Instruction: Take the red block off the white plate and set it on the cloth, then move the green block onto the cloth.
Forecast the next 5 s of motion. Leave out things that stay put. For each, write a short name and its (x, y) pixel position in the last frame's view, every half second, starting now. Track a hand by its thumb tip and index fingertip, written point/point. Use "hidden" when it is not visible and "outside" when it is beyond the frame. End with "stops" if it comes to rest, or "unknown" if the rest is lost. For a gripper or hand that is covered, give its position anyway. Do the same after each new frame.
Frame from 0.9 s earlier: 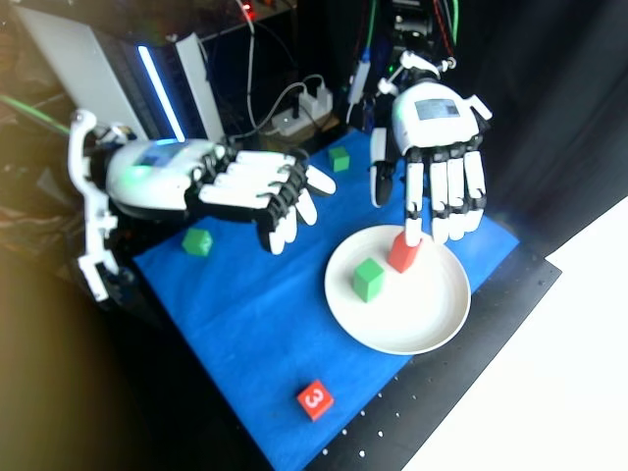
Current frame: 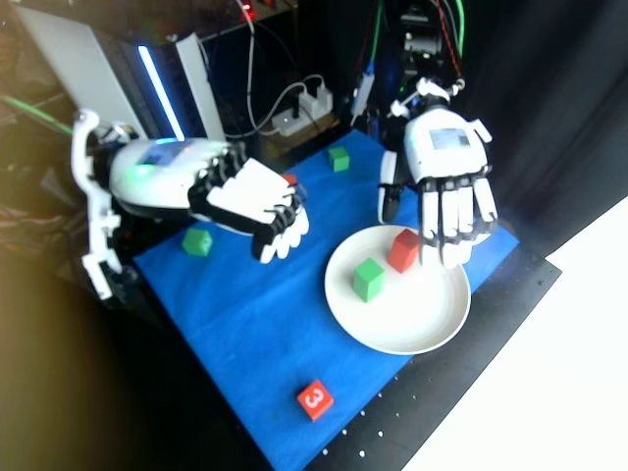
red rectangular block: (403, 251) (403, 251) (402, 245) (392, 199) (383, 152) (347, 145) (337, 159) (359, 181) stops
left robot hand: (300, 195)/(304, 229) (301, 196)/(303, 230) (302, 197)/(304, 231) (301, 198)/(303, 231) (300, 198)/(302, 232) (300, 200)/(303, 233) (299, 201)/(302, 234) (303, 201)/(307, 234) (319, 208)/(336, 237) (345, 209)/(375, 245) (363, 217)/(399, 255)
right robot hand: (385, 222)/(429, 264) (388, 228)/(417, 269) (394, 235)/(410, 263) (383, 187)/(397, 210) (371, 140)/(383, 157) (337, 137)/(343, 153) (319, 145)/(331, 166) (316, 145)/(349, 179) (354, 144)/(407, 174) (377, 149)/(430, 174) (387, 152)/(437, 175)

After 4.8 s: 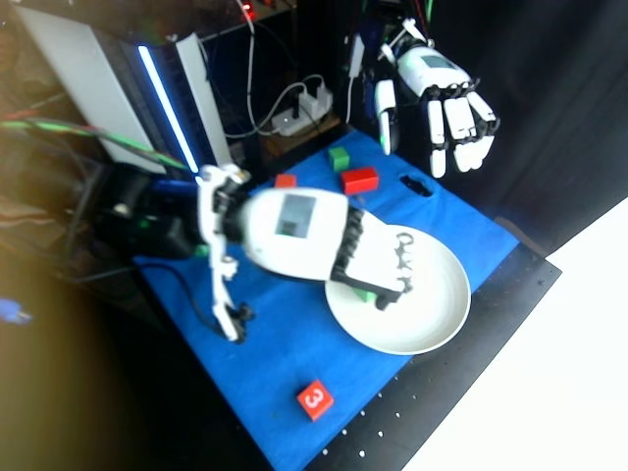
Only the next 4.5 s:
green rectangular block: (368, 280) hidden hidden hidden hidden hidden (258, 230) (245, 253) (232, 277) (224, 290)
left robot hand: (361, 209)/(399, 250) (367, 228)/(398, 261) (373, 248)/(396, 273) (371, 259)/(388, 277) (338, 241)/(354, 257) (304, 222)/(321, 236) (276, 206)/(294, 220) (269, 204)/(289, 218) (262, 201)/(285, 217) (257, 199)/(283, 216)
right robot hand: (388, 152)/(438, 176) (386, 152)/(435, 175) (385, 151)/(432, 174) (384, 150)/(430, 172) (385, 147)/(432, 168) (387, 143)/(433, 164) (388, 140)/(435, 161) (388, 139)/(436, 158) stops

